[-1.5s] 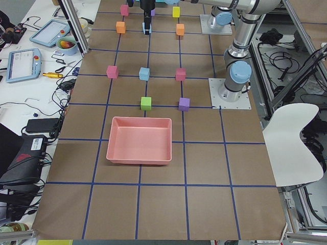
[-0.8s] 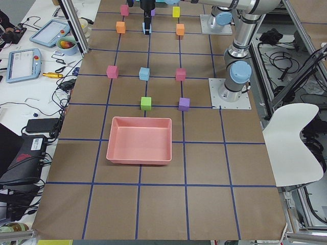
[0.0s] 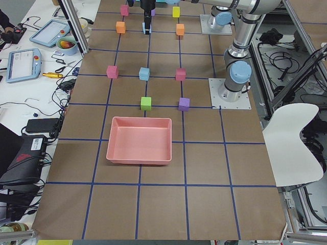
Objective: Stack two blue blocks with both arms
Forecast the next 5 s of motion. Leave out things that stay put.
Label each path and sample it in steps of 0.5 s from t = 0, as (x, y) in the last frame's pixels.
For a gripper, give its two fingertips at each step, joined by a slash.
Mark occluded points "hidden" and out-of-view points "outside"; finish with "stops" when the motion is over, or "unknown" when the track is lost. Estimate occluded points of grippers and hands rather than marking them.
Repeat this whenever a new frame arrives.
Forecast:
light blue block: (147, 28) (147, 28) (147, 28) (147, 28) (144, 28) (137, 29) (129, 29) (127, 34) (128, 44) (128, 47) (128, 48)
left gripper: (147, 25)/(147, 20) (147, 27)/(147, 22) (147, 29)/(147, 24) (147, 30)/(147, 26) (143, 30)/(143, 26) (137, 31)/(136, 27) (130, 31)/(129, 27) (128, 36)/(128, 32) (129, 46)/(128, 42) (129, 49)/(128, 45) (129, 50)/(128, 45)
right gripper: (147, 35)/(147, 29) (147, 35)/(147, 29) (148, 35)/(148, 29) (148, 35)/(148, 29) (148, 35)/(148, 29) (148, 35)/(148, 29) (149, 35)/(149, 30) (148, 40)/(148, 34) (147, 49)/(147, 44) (144, 61)/(144, 55) (143, 70)/(143, 64)

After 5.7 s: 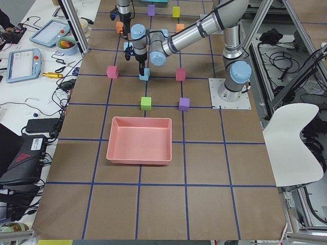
light blue block: (145, 74) (144, 74) (143, 74) (134, 59) (130, 51) (128, 46) (126, 41) stops
right gripper: (143, 76)/(143, 70) (143, 76)/(143, 71) (144, 77)/(143, 71) (136, 62)/(135, 57) (131, 53)/(130, 49) (130, 48)/(129, 44) (128, 43)/(127, 39) (127, 42)/(126, 38) (125, 42)/(124, 37) (128, 40)/(128, 35) (142, 39)/(142, 34)

